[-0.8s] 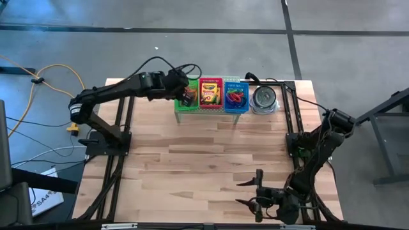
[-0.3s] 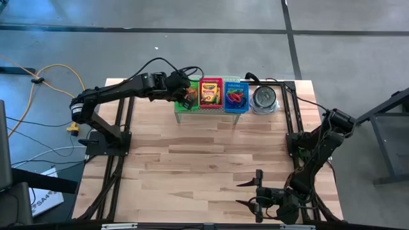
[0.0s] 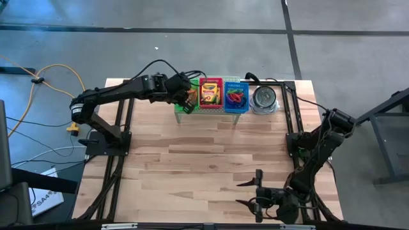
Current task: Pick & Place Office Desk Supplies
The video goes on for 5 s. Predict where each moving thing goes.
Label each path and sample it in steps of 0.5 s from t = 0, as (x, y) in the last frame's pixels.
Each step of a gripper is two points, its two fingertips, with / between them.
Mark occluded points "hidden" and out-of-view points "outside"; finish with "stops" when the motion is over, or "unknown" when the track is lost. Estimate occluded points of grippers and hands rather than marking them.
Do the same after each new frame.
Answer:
robot's left gripper: (186, 95)/(186, 95) (187, 96)/(188, 97) (183, 90)/(188, 94) (169, 98)/(173, 102) (152, 102)/(156, 106) (143, 108)/(143, 108) (161, 123)/(161, 123) (158, 131)/(158, 131) (160, 145)/(160, 145) stops
robot's right gripper: (236, 199)/(236, 186) (233, 198)/(233, 185) (233, 198)/(233, 185) (230, 185)/(232, 172) (239, 147)/(239, 147) (246, 143)/(246, 143) (247, 141)/(247, 141) (247, 143)/(247, 143) (247, 146)/(247, 146) (249, 141)/(249, 141) (254, 141)/(254, 141)

